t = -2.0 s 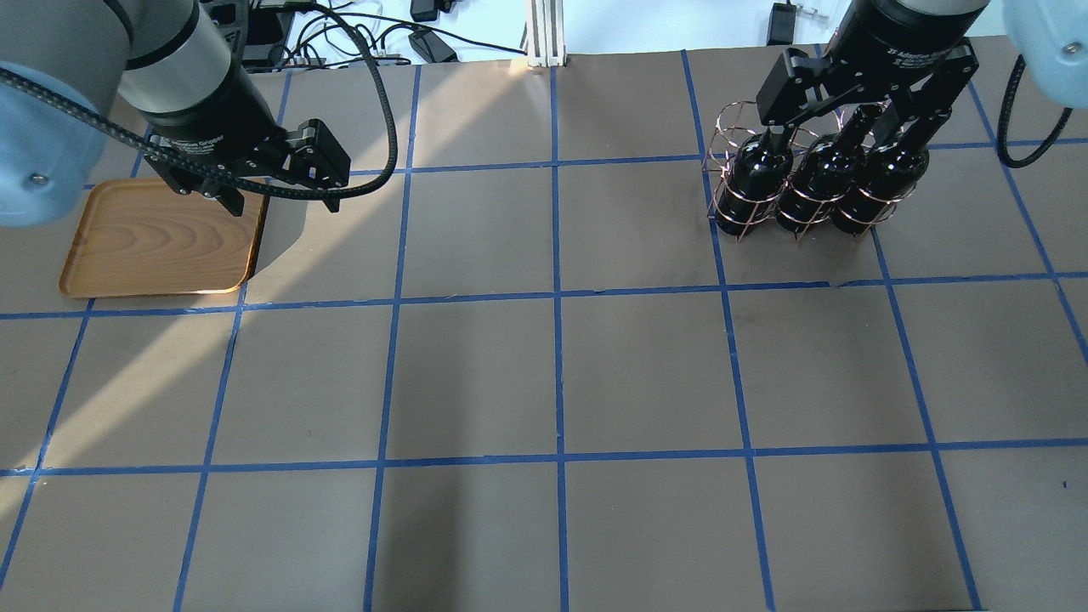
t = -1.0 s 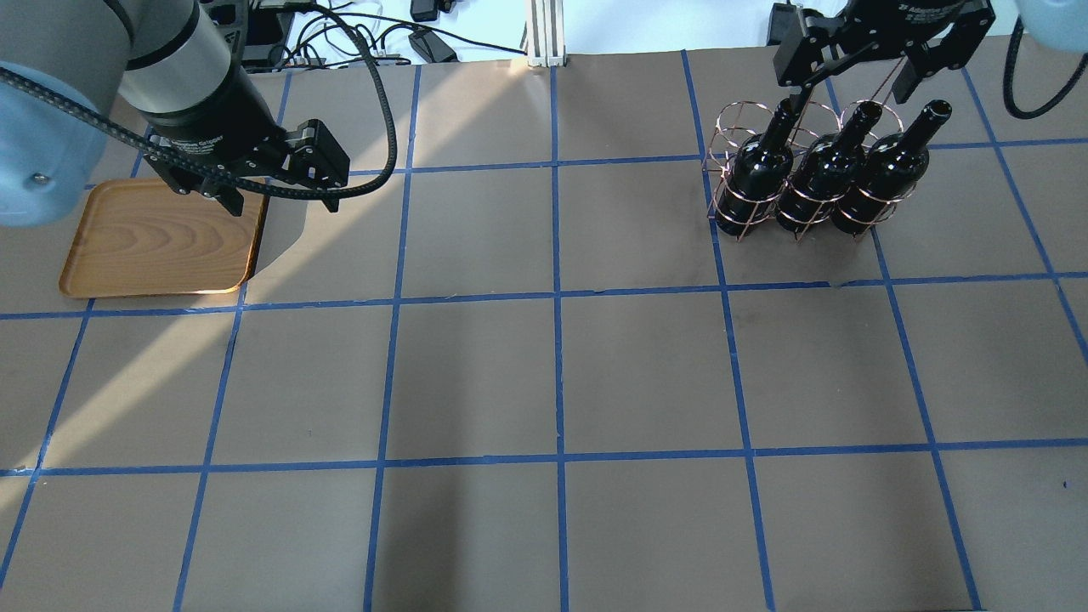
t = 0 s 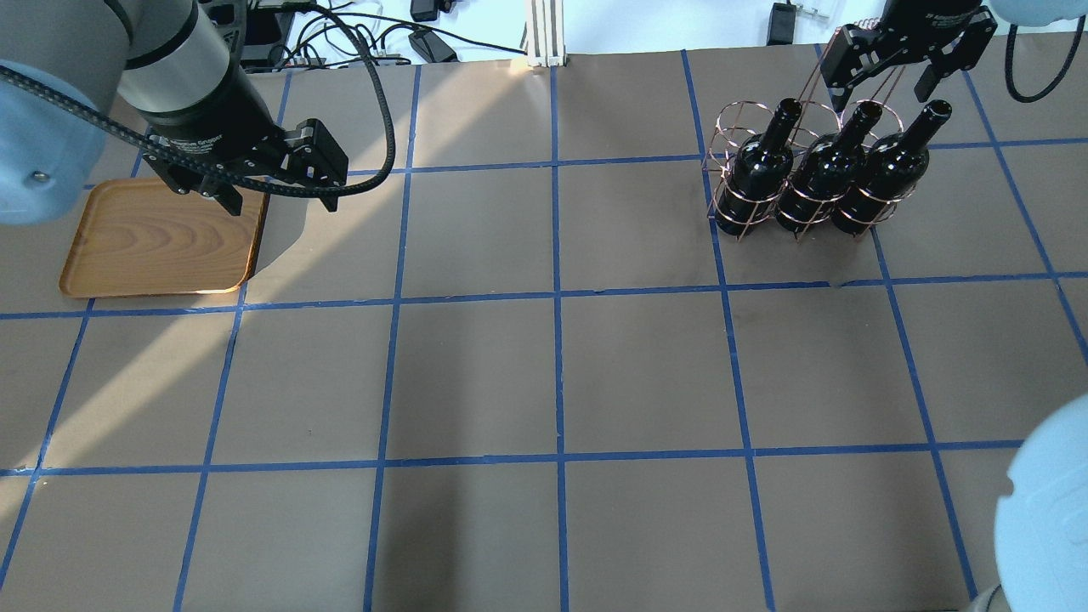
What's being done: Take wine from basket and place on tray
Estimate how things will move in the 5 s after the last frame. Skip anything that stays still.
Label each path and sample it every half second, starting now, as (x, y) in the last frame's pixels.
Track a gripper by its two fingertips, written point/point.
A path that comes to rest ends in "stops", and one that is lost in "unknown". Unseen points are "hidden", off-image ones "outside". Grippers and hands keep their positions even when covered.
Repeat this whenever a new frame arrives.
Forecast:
dark wine bottle: (826, 170) (826, 170) (826, 170) (826, 170) (826, 170) (832, 156) (864, 128) (865, 169) (736, 204) (595, 234) (499, 256)
robot's left gripper: (242, 207)/(330, 203) (242, 207)/(330, 203) (243, 207)/(331, 203) (243, 207)/(331, 203) (241, 207)/(329, 203) (240, 207)/(328, 203) (242, 207)/(330, 202) (242, 207)/(330, 202) (244, 207)/(331, 203) (234, 205)/(321, 200) (163, 198)/(251, 194)
robot's right gripper: (842, 104)/(920, 94) (832, 113)/(904, 105) (823, 121)/(889, 116) (830, 126)/(878, 122) (842, 128)/(867, 126) (849, 111)/(874, 109) (896, 70)/(928, 67) (896, 104)/(929, 101) (748, 161)/(778, 162) (582, 187)/(609, 192) (484, 221)/(508, 229)

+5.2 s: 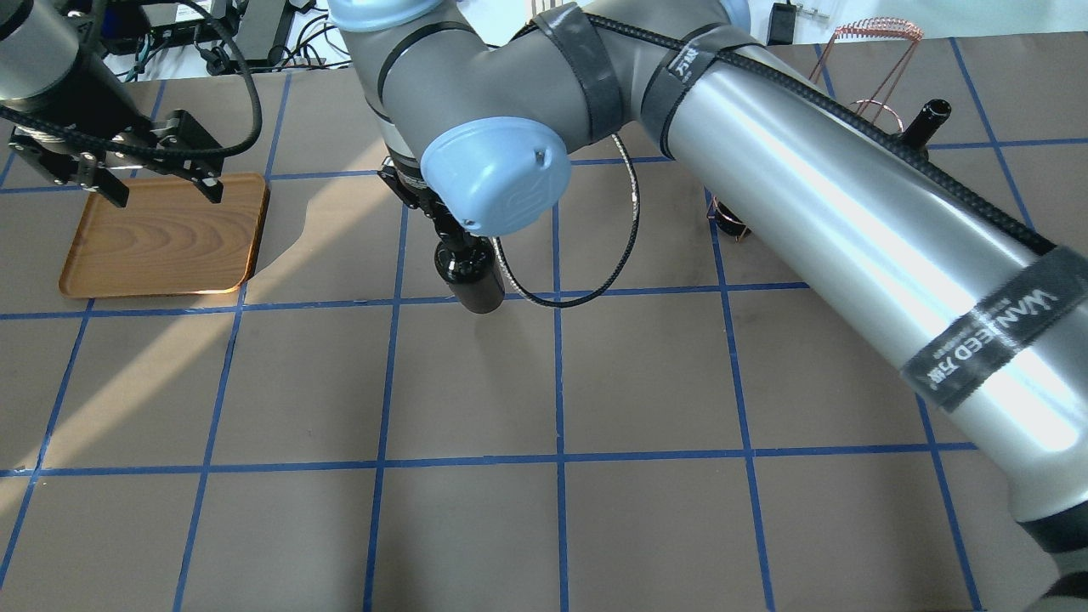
dark wine bottle: (466, 265) (452, 275) (437, 285) (423, 295) stops
robot's left gripper: (130, 198)/(218, 194) (89, 201)/(175, 201) (87, 203)/(173, 203) (91, 207)/(176, 206) (93, 207)/(178, 206) (92, 205)/(177, 205) (120, 192)/(206, 189) (242, 186)/(326, 188) (323, 210)/(402, 210) (359, 229)/(432, 231) (369, 243)/(426, 245)
robot's right gripper: (454, 227)/(478, 236) (403, 235)/(425, 245) (395, 252)/(417, 263) (394, 261)/(416, 271) (385, 256)/(426, 274) (394, 227)/(454, 250) (560, 200)/(638, 210) (737, 172)/(828, 169) (774, 173)/(865, 165) (774, 142)/(871, 147) (759, 139)/(856, 147)

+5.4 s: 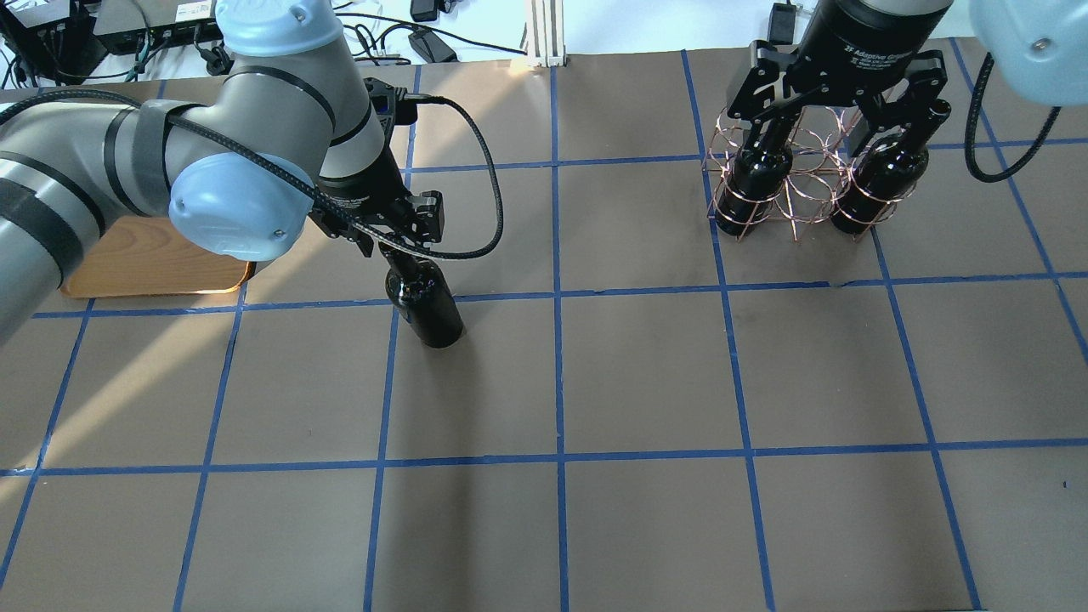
robot's left gripper: (371, 249)/(423, 252) (373, 251)/(423, 253) (390, 250)/(411, 251) (396, 250)/(403, 250) (381, 248)/(419, 250) (362, 244)/(430, 247) (376, 258)/(418, 259) (380, 252)/(415, 253) (388, 255)/(414, 255) (397, 260)/(413, 261) (394, 246)/(413, 246)

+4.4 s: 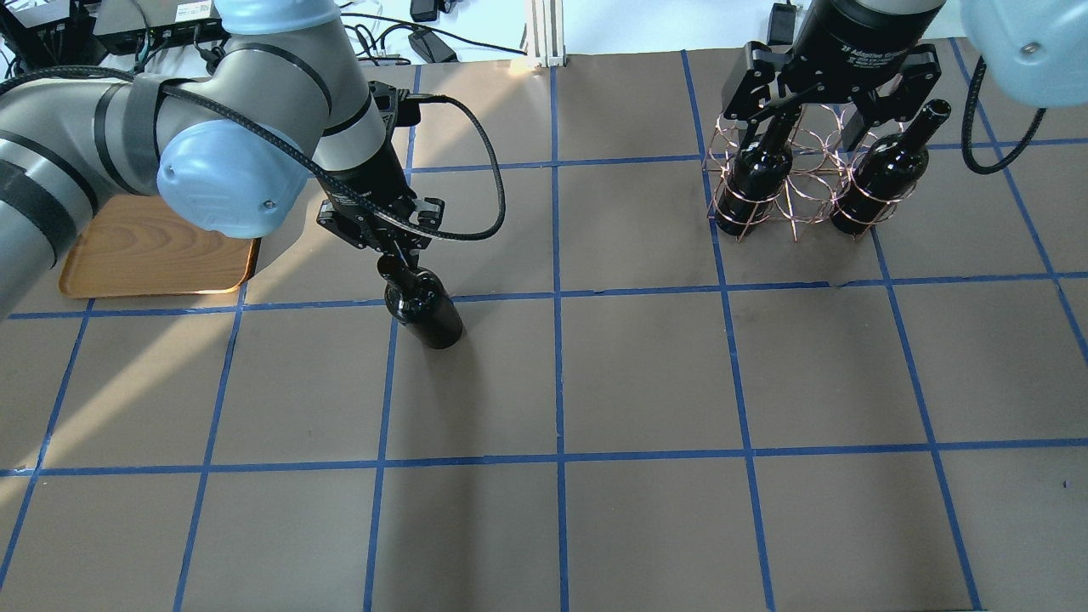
dark wine bottle: (422, 303) (422, 300) (422, 297) (422, 296) (422, 296) (422, 295) (423, 293) (390, 264) (287, 225) (168, 208) (126, 195)
robot's left gripper: (396, 262)/(413, 262) (401, 248)/(407, 248) (369, 243)/(433, 243) (370, 251)/(425, 252) (381, 253)/(416, 253) (381, 251)/(417, 251) (386, 251)/(411, 250) (352, 218)/(379, 217) (228, 171)/(254, 171) (101, 152)/(127, 154) (46, 139)/(70, 142)

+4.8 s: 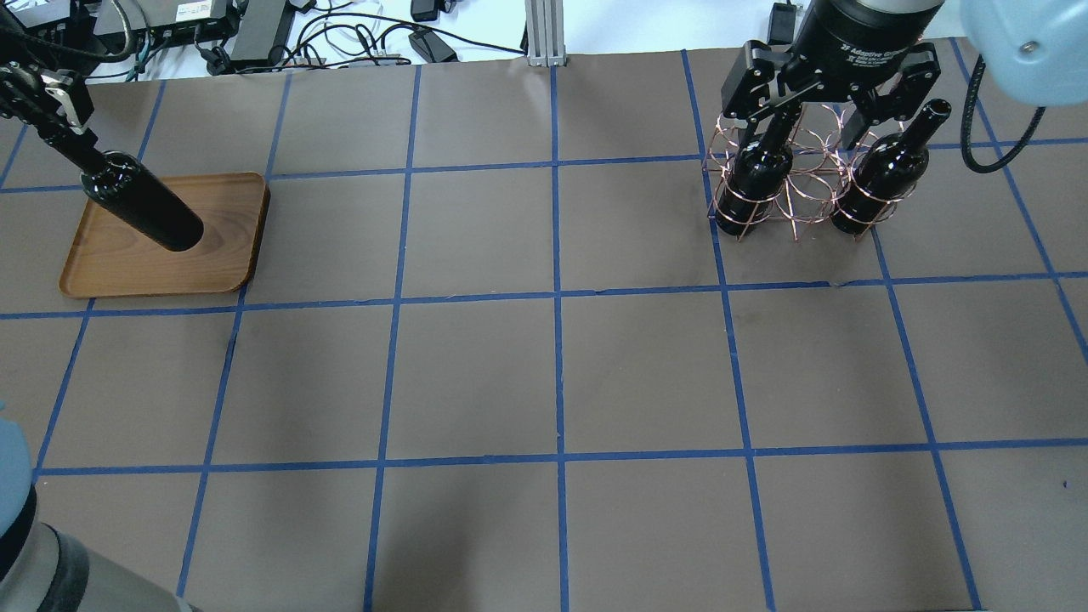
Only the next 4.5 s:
robot's left gripper: (59, 139)/(84, 142) (36, 142)/(59, 145) (42, 148)/(64, 151) (49, 150)/(70, 153) (45, 137)/(84, 143) (4, 131)/(67, 140) (11, 138)/(89, 138) (138, 140)/(223, 140) (215, 162)/(305, 159) (228, 157)/(319, 161)

